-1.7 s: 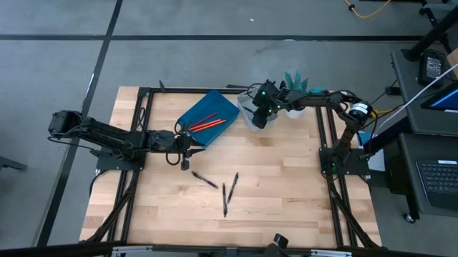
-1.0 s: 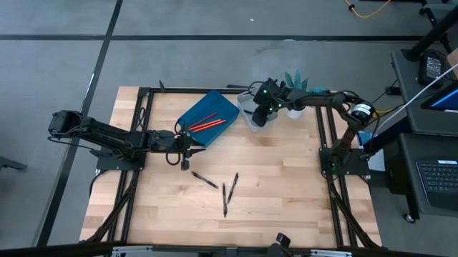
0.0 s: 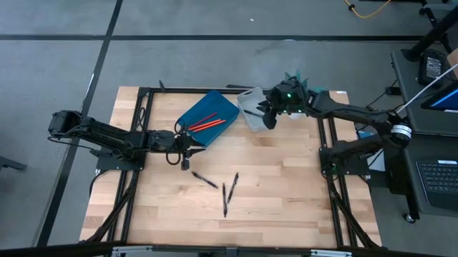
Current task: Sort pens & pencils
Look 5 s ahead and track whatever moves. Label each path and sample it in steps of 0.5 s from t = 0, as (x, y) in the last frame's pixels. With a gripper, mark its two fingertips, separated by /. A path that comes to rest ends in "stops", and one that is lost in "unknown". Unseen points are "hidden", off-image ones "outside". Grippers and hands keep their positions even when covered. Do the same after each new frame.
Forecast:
robot's right gripper: (257, 109)/(258, 105) (261, 120)/(262, 116) (261, 136)/(262, 132) (258, 154)/(258, 150) (249, 163)/(249, 159) (240, 174)/(238, 169) (239, 180)/(237, 176) (239, 183)/(237, 178) (239, 186)/(237, 182) (237, 188)/(235, 184) (236, 189)/(234, 185)

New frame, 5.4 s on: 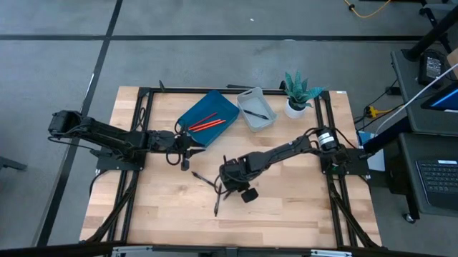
black pen: (232, 188) (231, 187) (232, 183) (233, 175) (234, 168) (240, 160) (252, 152) (264, 144) (267, 130) (263, 116) (256, 109)
robot's left gripper: (206, 147)/(206, 150) (206, 147)/(206, 150) (206, 147)/(206, 150) (206, 147)/(206, 150) (205, 147)/(205, 150) (205, 147)/(205, 150) (205, 147)/(205, 150) (205, 147)/(205, 150) (205, 135)/(206, 138) (202, 125)/(204, 128) (204, 126)/(205, 129)
robot's right gripper: (237, 187)/(235, 184) (237, 185)/(237, 184) (238, 185)/(237, 184) (237, 177)/(237, 176) (237, 168)/(237, 167) (243, 159)/(243, 158) (255, 153)/(255, 151) (262, 146)/(262, 145) (263, 131)/(263, 130) (261, 118)/(261, 117) (255, 108)/(255, 107)

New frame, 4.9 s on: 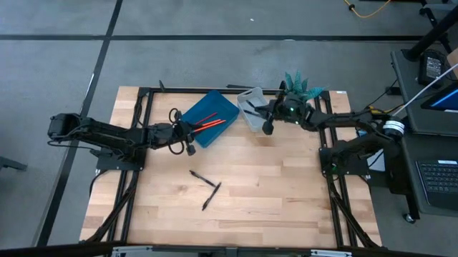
robot's left gripper: (204, 126)/(205, 129) (204, 128)/(205, 131) (205, 130)/(206, 133) (205, 130)/(206, 133) (205, 131)/(205, 134) (207, 140)/(207, 143) (204, 144)/(204, 147) (199, 150)/(199, 153) (202, 157)/(201, 161) (203, 163)/(202, 166) (199, 168)/(198, 171)
robot's right gripper: (255, 110)/(256, 109) (257, 108)/(257, 107) (257, 114)/(258, 113) (258, 115)/(259, 114) (257, 115)/(258, 112) (251, 112)/(253, 109) (236, 131)/(236, 128) (237, 141)/(236, 137) (241, 144)/(240, 140) (251, 145)/(250, 141) (257, 150)/(256, 145)

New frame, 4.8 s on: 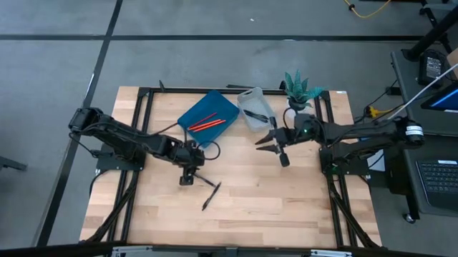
black pen: (203, 178) (203, 178) (203, 178) (203, 178) (203, 178) (202, 176) (202, 170) (203, 158) (204, 150) (210, 147) (218, 146)
robot's left gripper: (200, 166)/(200, 169) (199, 173)/(199, 176) (201, 177)/(201, 180) (199, 180)/(199, 183) (200, 178)/(200, 179) (201, 174)/(201, 175) (199, 171)/(199, 172) (201, 157)/(201, 158) (207, 150)/(207, 151) (212, 146)/(212, 147) (221, 146)/(221, 147)

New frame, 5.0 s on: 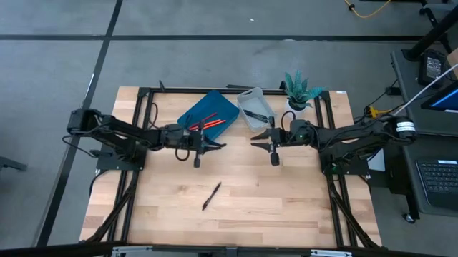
black pen: (218, 146) (231, 143) (235, 143) (235, 143) (237, 143) (243, 140) (251, 135) (260, 127) (263, 110) stops
robot's left gripper: (221, 146)/(221, 147) (232, 144)/(232, 145) (236, 144)/(236, 145) (236, 145)/(236, 146) (236, 144)/(236, 146) (230, 138)/(229, 141) (221, 137)/(221, 140) stops
robot's right gripper: (251, 145)/(251, 140) (244, 147)/(244, 140) (238, 147)/(237, 140) (236, 144)/(236, 143) (236, 145)/(236, 143) (237, 144)/(237, 142) (250, 136)/(250, 134) (259, 128)/(260, 126) (262, 110)/(263, 108) (261, 108)/(262, 107) (261, 104)/(262, 102)

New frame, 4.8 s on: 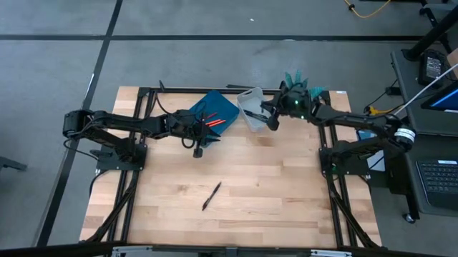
black pen: (264, 108) (262, 110) (259, 112) (259, 113) stops
robot's left gripper: (221, 137)/(220, 140) (221, 137)/(220, 140) (220, 138)/(220, 140) (219, 138)/(219, 141) (219, 138)/(219, 141) (222, 138)/(221, 141) (216, 139)/(216, 142) (213, 148)/(213, 151) (206, 166)/(206, 168) (210, 184)/(210, 184) (210, 197)/(210, 198)
robot's right gripper: (261, 105)/(261, 104) (259, 106)/(259, 104) (254, 109)/(255, 108) (255, 111)/(256, 110) (254, 113)/(256, 108) (247, 116)/(249, 111) (251, 123)/(251, 119) (267, 139)/(266, 133) (270, 152)/(269, 146) (272, 163)/(270, 157) (273, 175)/(271, 169)

